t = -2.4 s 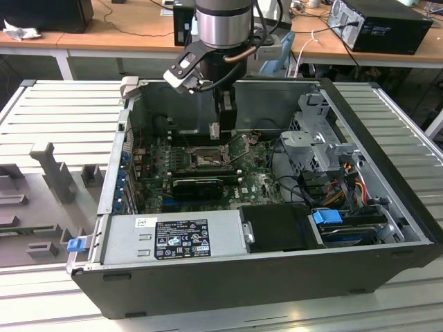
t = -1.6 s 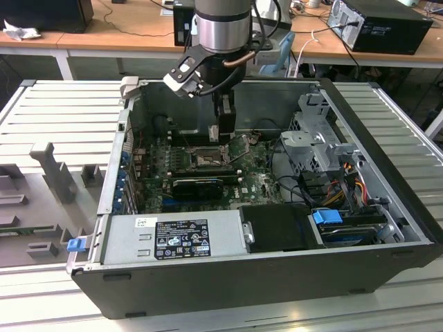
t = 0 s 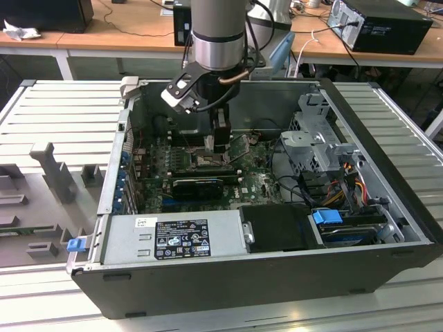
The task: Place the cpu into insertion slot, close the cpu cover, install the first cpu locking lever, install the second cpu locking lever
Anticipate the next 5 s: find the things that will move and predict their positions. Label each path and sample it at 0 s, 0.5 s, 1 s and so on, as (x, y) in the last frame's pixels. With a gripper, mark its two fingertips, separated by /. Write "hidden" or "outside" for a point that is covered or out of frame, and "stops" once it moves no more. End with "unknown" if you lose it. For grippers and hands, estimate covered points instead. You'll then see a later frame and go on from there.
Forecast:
silver cpu chip: (217, 143) (215, 146) (213, 148) (213, 148) (213, 148) (212, 149) (210, 151) (209, 153) stops
gripper: (219, 152)/(217, 138) (217, 156)/(215, 141) (214, 157)/(213, 143) (214, 157)/(212, 143) (214, 158)/(212, 143) (214, 158)/(212, 144) (212, 158)/(211, 144) (209, 163)/(208, 149) stops

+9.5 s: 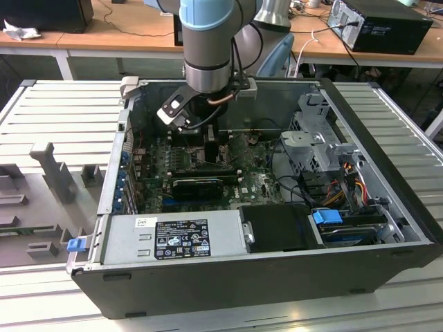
gripper: (211, 162)/(209, 146) (211, 159)/(209, 143) (210, 155)/(210, 147) (210, 151)/(210, 151) (210, 149)/(210, 148) (210, 147)/(210, 147) (211, 146)/(211, 146) (214, 147)/(214, 147) (215, 144)/(215, 144) (218, 144)/(218, 144) (218, 141)/(218, 141)

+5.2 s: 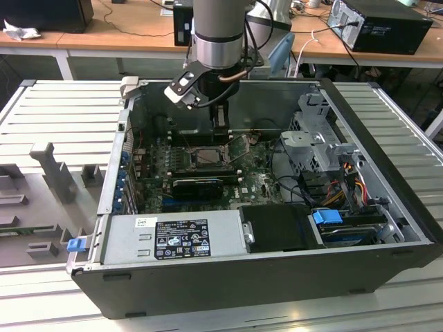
gripper: (219, 141)/(219, 141) (221, 140)/(221, 140) (222, 139)/(222, 139) (226, 139)/(226, 139) (227, 138)/(227, 138) (228, 138)/(228, 137) (229, 138)/(229, 137) (231, 137)/(231, 137) (235, 137)/(235, 137) (244, 138)/(244, 138) (249, 140)/(249, 140)

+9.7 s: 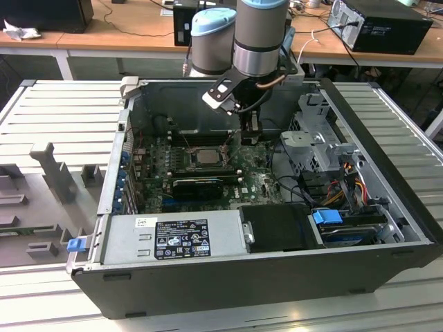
metal cpu socket cover: (233, 145) (232, 145) (230, 145) (230, 145) (228, 144) (225, 144) (215, 151) (209, 156) stops
gripper: (245, 145)/(245, 145) (243, 145)/(243, 145) (241, 145)/(241, 145) (239, 145)/(239, 145) (237, 145)/(237, 145) (233, 145)/(233, 145) (228, 146)/(228, 145) (221, 149)/(221, 149) (216, 151)/(216, 150) (211, 151)/(211, 151) (207, 151)/(207, 151)

